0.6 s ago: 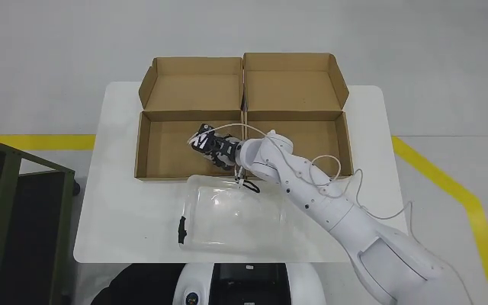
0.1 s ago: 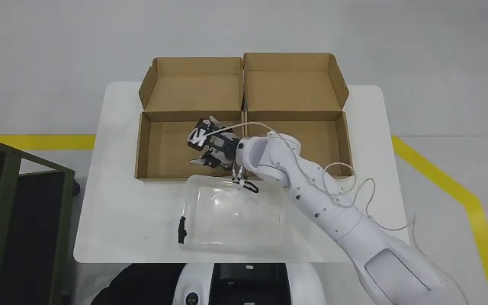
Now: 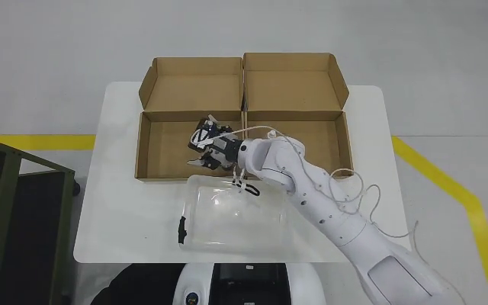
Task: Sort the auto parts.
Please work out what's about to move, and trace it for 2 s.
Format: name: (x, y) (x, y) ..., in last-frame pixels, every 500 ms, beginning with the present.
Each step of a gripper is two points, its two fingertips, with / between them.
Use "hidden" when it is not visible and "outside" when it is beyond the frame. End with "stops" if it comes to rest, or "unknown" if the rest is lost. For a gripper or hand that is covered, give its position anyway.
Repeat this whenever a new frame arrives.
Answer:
robot's right gripper: (189, 165)/(211, 120) (208, 162)/(238, 112) (278, 147)/(319, 109) (327, 153)/(372, 127) (346, 159)/(394, 137)

